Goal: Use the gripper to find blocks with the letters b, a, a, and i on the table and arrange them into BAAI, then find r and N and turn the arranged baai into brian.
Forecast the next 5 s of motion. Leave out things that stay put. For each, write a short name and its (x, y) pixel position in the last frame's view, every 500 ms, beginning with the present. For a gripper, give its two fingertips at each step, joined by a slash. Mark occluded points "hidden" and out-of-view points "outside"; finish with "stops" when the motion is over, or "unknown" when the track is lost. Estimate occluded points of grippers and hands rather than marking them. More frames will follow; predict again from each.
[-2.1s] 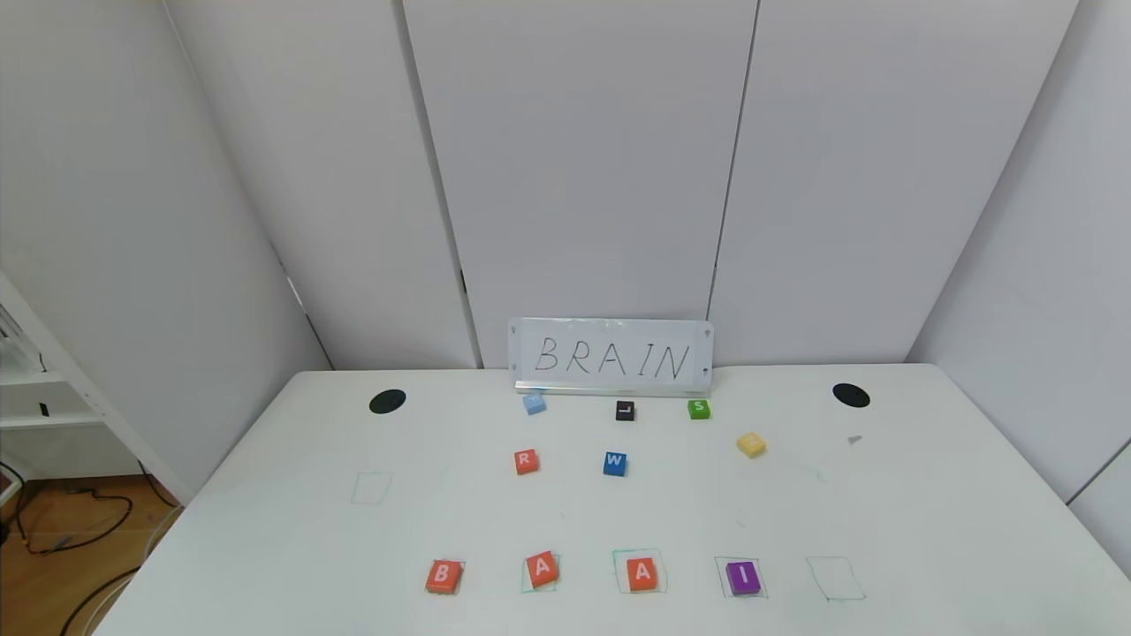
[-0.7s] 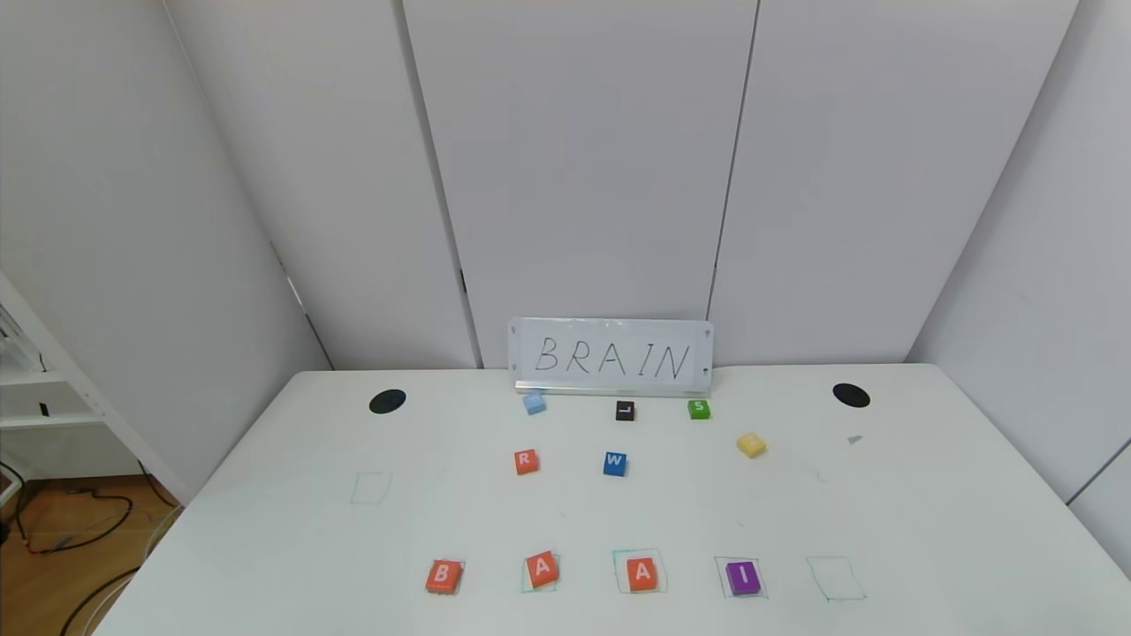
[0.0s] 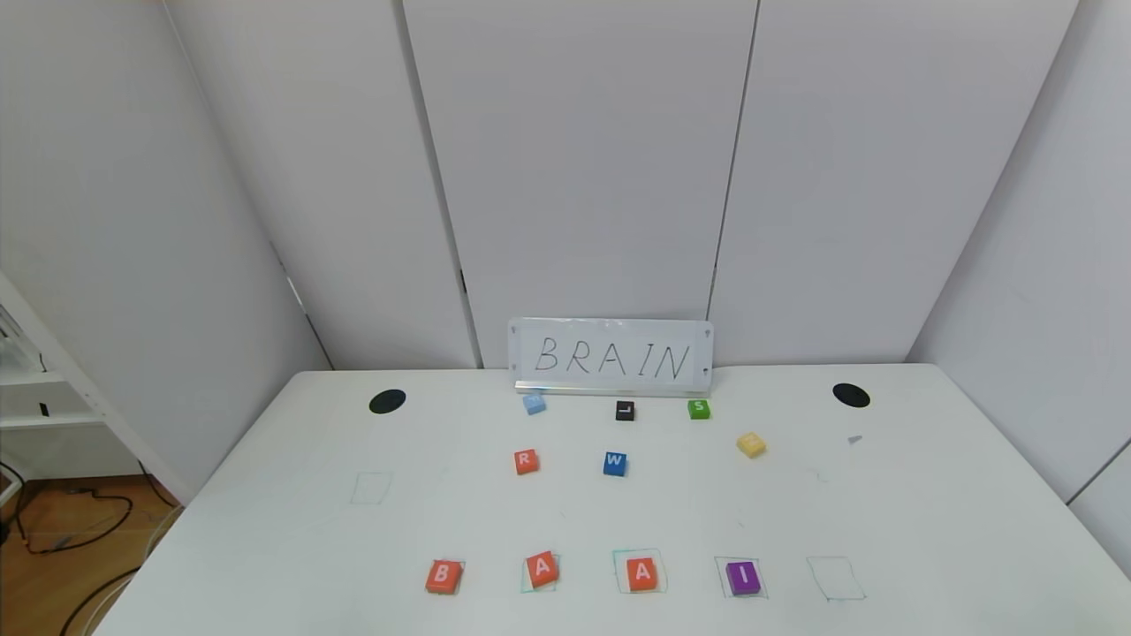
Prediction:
robot's left gripper: outside outside outside/(112, 543) (81, 474)/(216, 484) (158, 478)/(278, 482) (184, 499)/(302, 497) (249, 510)/(374, 467) (343, 522)/(453, 472) (423, 562)/(526, 516) (457, 564)/(552, 525) (481, 574)/(569, 537)
robot's right gripper: outside outside outside (1036, 506)/outside (972, 482)/(1072, 467) (949, 476)/(1043, 456) (949, 477)/(1043, 455) (953, 477)/(1049, 454) (948, 473)/(1043, 449) stops

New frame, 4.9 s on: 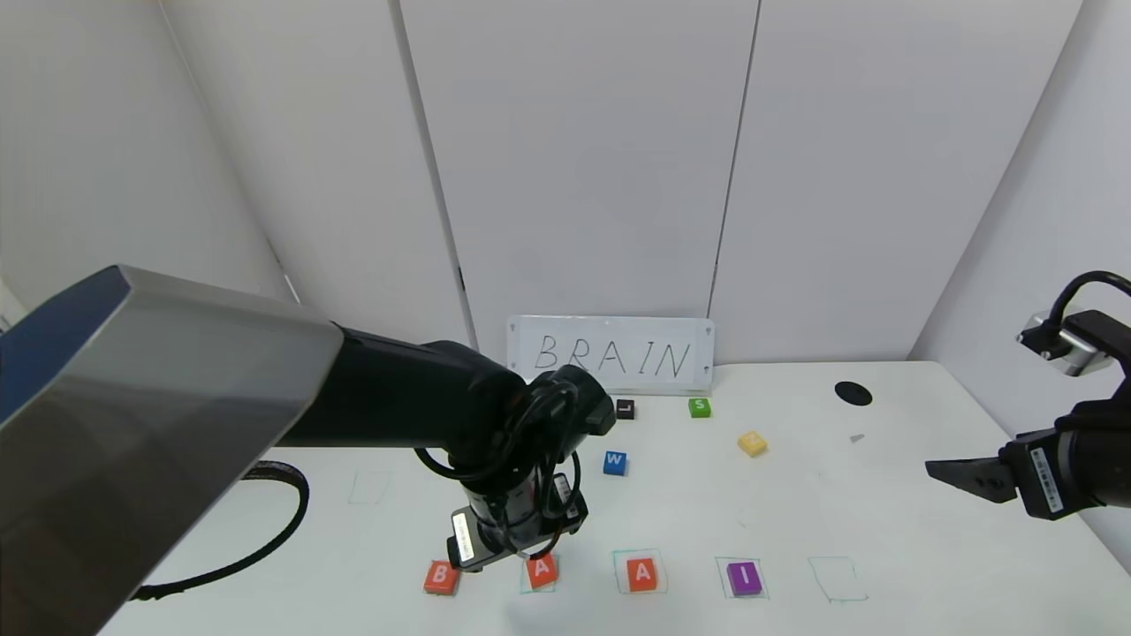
red letter A block: (543, 567) (543, 567) (545, 569) (546, 571) (545, 571) (541, 567) (535, 552) (509, 541) (442, 529) (396, 510) (372, 491)
robot's left gripper: (478, 568)/(567, 530) (492, 588)/(577, 553) (490, 596)/(572, 560) (489, 599)/(570, 561) (512, 589)/(550, 572) (521, 586)/(542, 576) (522, 584)/(544, 574) (503, 550)/(527, 547) (428, 538)/(453, 539) (378, 520)/(401, 521) (350, 498)/(372, 498)

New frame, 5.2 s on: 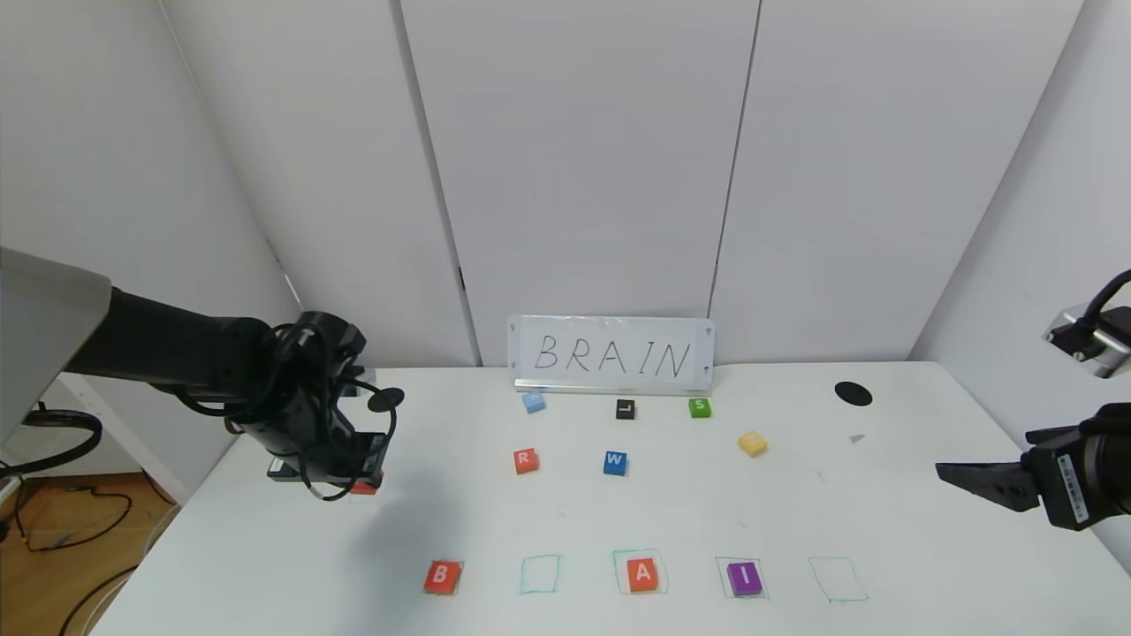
robot's left gripper: (347, 491)/(369, 490) (343, 490)/(364, 489) (342, 493)/(362, 492) (346, 490)/(366, 489) (350, 494)/(370, 493) (335, 493)/(384, 491) (329, 459)/(397, 452) (342, 440)/(426, 418) (412, 435)/(492, 407) (447, 436)/(522, 414) (460, 447)/(531, 425)

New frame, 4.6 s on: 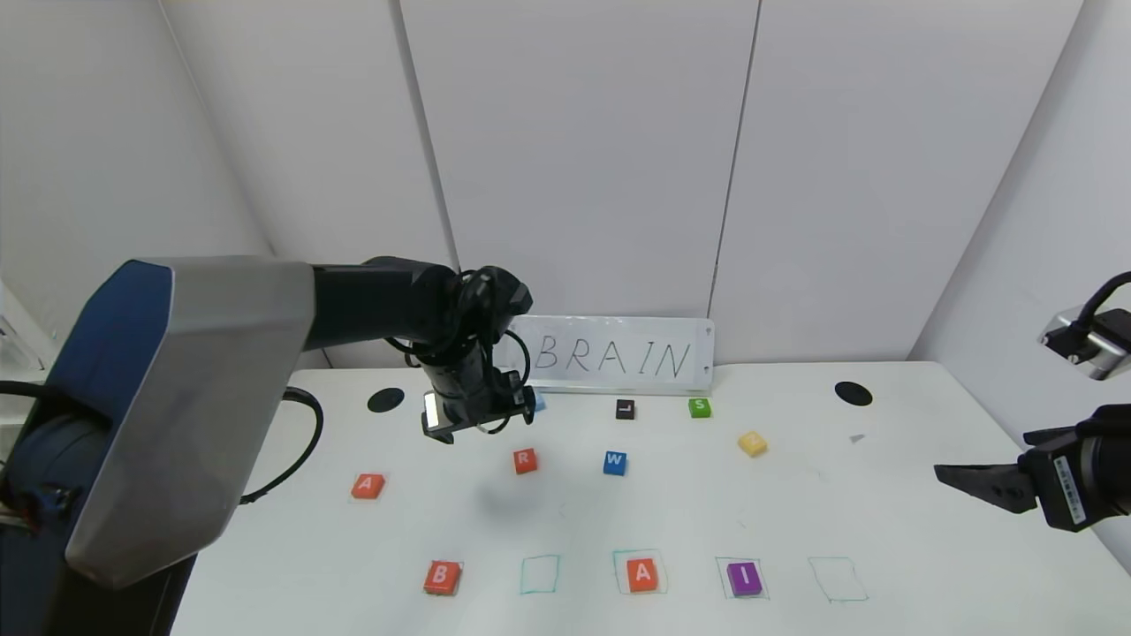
red letter R block: (527, 461) (527, 461) (527, 461) (527, 461) (527, 461) (526, 461) (523, 462) (522, 462) (523, 467) (524, 482) (525, 491)
robot's left gripper: (451, 439)/(525, 418) (464, 448)/(534, 427) (479, 459)/(547, 439) (483, 465)/(549, 445) (486, 466)/(551, 446) (487, 474)/(553, 453) (501, 469)/(537, 457) (513, 465)/(530, 460) (513, 460)/(531, 455) (507, 476)/(526, 473) (515, 510)/(536, 508)

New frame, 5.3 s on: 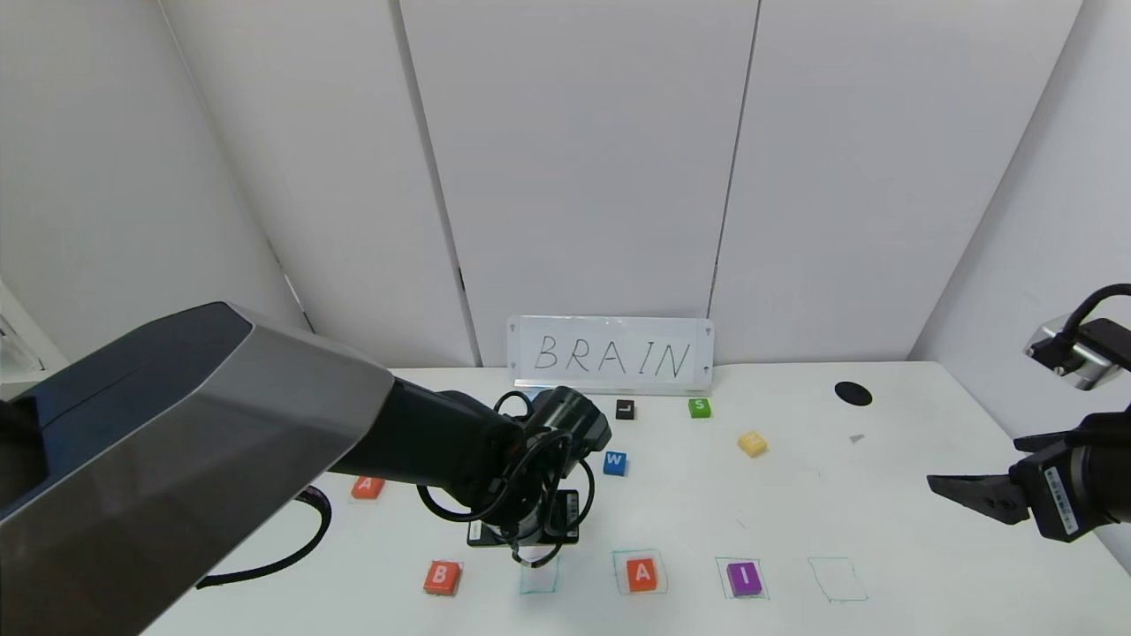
robot's left gripper: (522, 529)/(544, 528) (526, 559)/(548, 557) (525, 572)/(547, 571) (525, 580)/(547, 579) (525, 581)/(547, 580) (523, 580)/(545, 580) (507, 572)/(567, 569) (492, 515)/(573, 514) (441, 492)/(538, 504) (382, 473)/(483, 486) (367, 469)/(468, 483)
robot's right gripper: (946, 492)/(1035, 457) (946, 493)/(1034, 457) (946, 493)/(1034, 458) (946, 493)/(1034, 457) (946, 492)/(1034, 457) (947, 493)/(1035, 457) (947, 493)/(1035, 457) (943, 493)/(1031, 459) (953, 494)/(1045, 467) (937, 483)/(1027, 461) (869, 467)/(941, 437)

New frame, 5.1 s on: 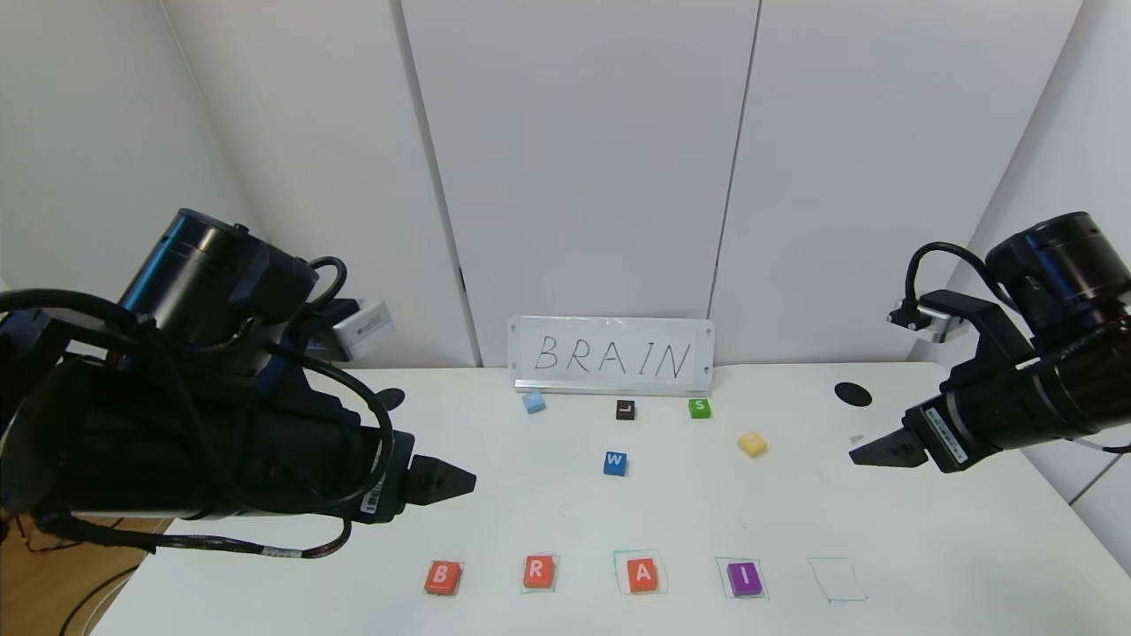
robot's left gripper: (367, 470)/(468, 484) (366, 473)/(466, 490) (369, 473)/(469, 492) (377, 476)/(476, 496) (380, 479)/(478, 500) (388, 486)/(485, 510) stops
robot's right gripper: (863, 463)/(932, 431) (811, 434)/(869, 406) (773, 426)/(826, 402) (745, 428)/(794, 405) (737, 441)/(785, 418) (735, 448)/(782, 425) (732, 457)/(777, 428) (726, 456)/(771, 427) (724, 459)/(768, 430) (729, 458)/(765, 434) (741, 451)/(753, 443)

